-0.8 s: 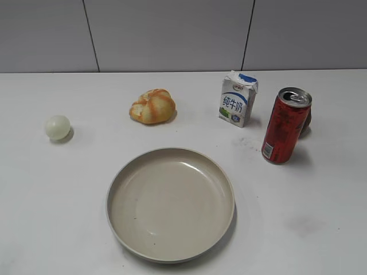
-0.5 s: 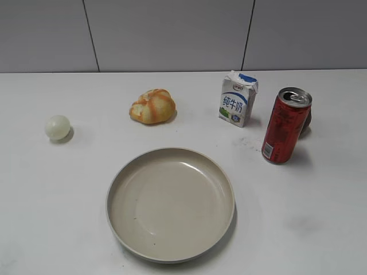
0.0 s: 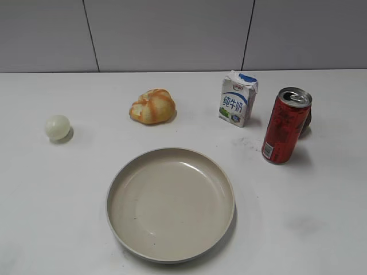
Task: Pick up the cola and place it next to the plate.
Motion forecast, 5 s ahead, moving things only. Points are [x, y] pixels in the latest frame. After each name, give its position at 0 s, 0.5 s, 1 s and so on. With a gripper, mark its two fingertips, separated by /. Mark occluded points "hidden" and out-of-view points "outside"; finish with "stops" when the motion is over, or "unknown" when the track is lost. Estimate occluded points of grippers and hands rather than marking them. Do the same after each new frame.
red cola can: [286, 125] [286, 125] [286, 125] [286, 125] [286, 125] [286, 125] [286, 124] [285, 129] [278, 151] [267, 170] [264, 171]
robot's right gripper: outside outside [326, 57]/outside [280, 80]/[316, 81] [280, 94]/[314, 92] [276, 104]/[308, 103] [277, 104]/[308, 103] [272, 94]/[303, 95] [270, 137]/[305, 132] [256, 144]/[291, 142] [253, 145]/[288, 144]

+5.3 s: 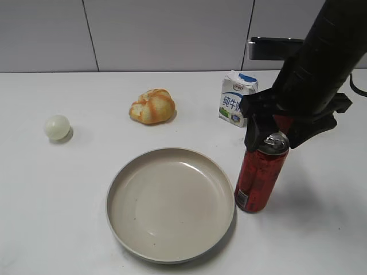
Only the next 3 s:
robot's right gripper: [251, 146]/[289, 143] [247, 135]/[285, 133] [243, 48]/[281, 47] [317, 26]/[356, 31] outside outside outside

